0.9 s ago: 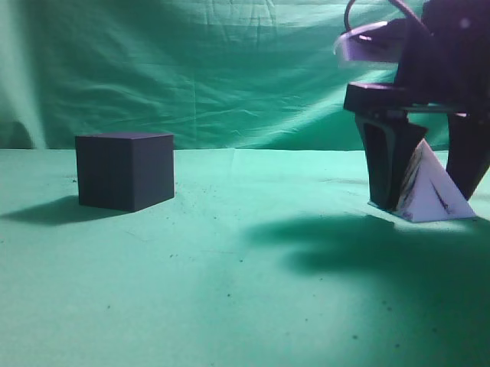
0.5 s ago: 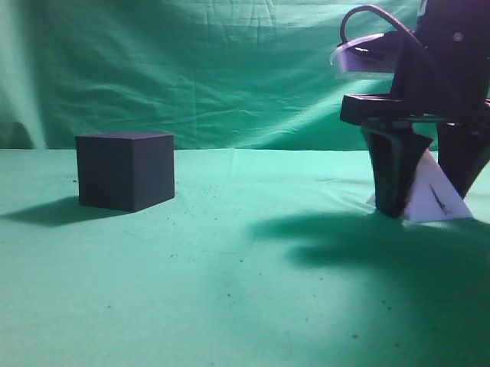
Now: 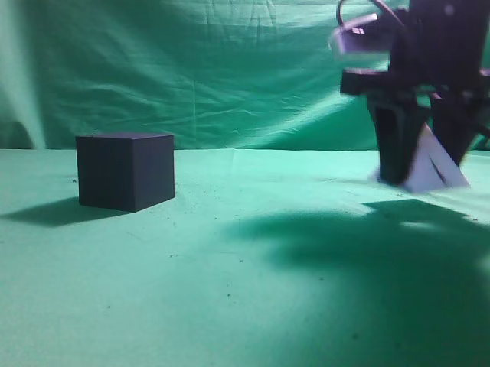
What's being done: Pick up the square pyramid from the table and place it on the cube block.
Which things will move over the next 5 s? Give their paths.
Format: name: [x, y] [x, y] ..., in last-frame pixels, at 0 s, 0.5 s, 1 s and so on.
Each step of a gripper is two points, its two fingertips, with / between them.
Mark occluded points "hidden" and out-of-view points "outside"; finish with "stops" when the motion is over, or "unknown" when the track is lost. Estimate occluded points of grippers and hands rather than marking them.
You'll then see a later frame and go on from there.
white marbled pyramid: [420, 160] [315, 6] [142, 58] [137, 91] [135, 108] stops
black robot gripper: [394, 181]/[447, 168] [286, 20]/[339, 13] [114, 72]/[170, 70] [108, 105]/[166, 102] [98, 114]/[165, 115] outside outside outside outside outside outside

